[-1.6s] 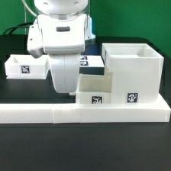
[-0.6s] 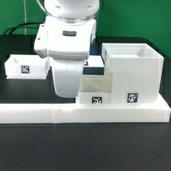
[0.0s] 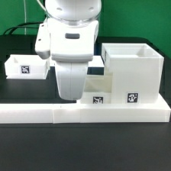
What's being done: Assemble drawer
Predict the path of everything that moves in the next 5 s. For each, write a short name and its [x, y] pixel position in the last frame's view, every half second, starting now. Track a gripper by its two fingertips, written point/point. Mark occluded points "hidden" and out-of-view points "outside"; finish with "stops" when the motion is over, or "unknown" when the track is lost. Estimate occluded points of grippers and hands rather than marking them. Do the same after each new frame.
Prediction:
white drawer with knob: [95, 91] [102, 91] [108, 91] [117, 91] [120, 91] stops
gripper: [71, 92]/[73, 70] [90, 94]/[91, 71] [77, 93]/[78, 71] [86, 92]/[87, 70] [90, 90]/[91, 68] [65, 87]/[63, 65] [52, 57]/[53, 42] [51, 56]/[56, 41] [37, 55]/[51, 43] [22, 49]/[46, 44] [24, 50]/[49, 48]

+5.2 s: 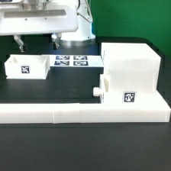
white drawer with knob: [27, 67] [27, 67] [27, 67] [27, 67] [28, 67] [35, 67] [41, 67] [48, 67] [61, 70] [67, 72] [70, 74]
gripper: [27, 52]/[52, 50] [35, 65]/[58, 64] [34, 71]/[53, 70] [42, 70]/[46, 70] [43, 70]/[45, 70] [54, 62]/[56, 61] [63, 63]/[64, 62] [62, 65]/[63, 65] [72, 66]/[73, 65] [71, 68]/[71, 67] [71, 71]/[71, 71]

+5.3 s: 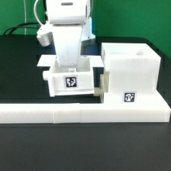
white drawer with knob: [71, 75] [69, 76] [69, 77] [67, 75] [65, 75] [67, 76] [73, 76] [76, 76] [80, 76] [83, 76] [83, 76]
gripper: [72, 73]/[72, 72] [69, 74]/[69, 73] [69, 74]/[69, 74] [70, 72]/[70, 72] [65, 73]/[65, 73] [67, 74]/[68, 73] [73, 74]/[73, 73] [77, 72]/[77, 71] [76, 73]/[77, 72] [81, 73]/[81, 72] [81, 74]/[81, 73]

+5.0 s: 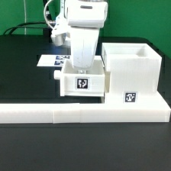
white drawer with knob: [83, 76] [83, 75] [86, 71] [88, 73] [89, 74] [89, 75] [89, 75] [89, 75] [89, 75] [89, 75] [92, 75]
gripper: [81, 74]/[81, 73] [81, 72]/[81, 71] [85, 68]/[85, 68] [85, 70]/[85, 69] [87, 71]/[87, 71] [87, 71]/[87, 71] [87, 72]/[87, 71] [85, 72]/[85, 71] [85, 72]/[85, 71] [86, 72]/[86, 71] [87, 71]/[87, 70]

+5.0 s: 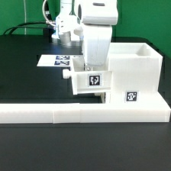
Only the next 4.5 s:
white drawer with knob: [92, 75] [94, 75] [94, 75] [94, 75] [94, 75] [94, 75] [94, 75] [104, 75] [116, 75] [123, 75]
gripper: [87, 71]/[87, 70] [91, 71]/[91, 71] [91, 72]/[91, 71] [88, 67]/[87, 58] [69, 57]/[67, 46] [61, 64]/[59, 52] [58, 75]/[56, 62] [65, 77]/[63, 63] [85, 78]/[83, 64] [88, 78]/[86, 63]

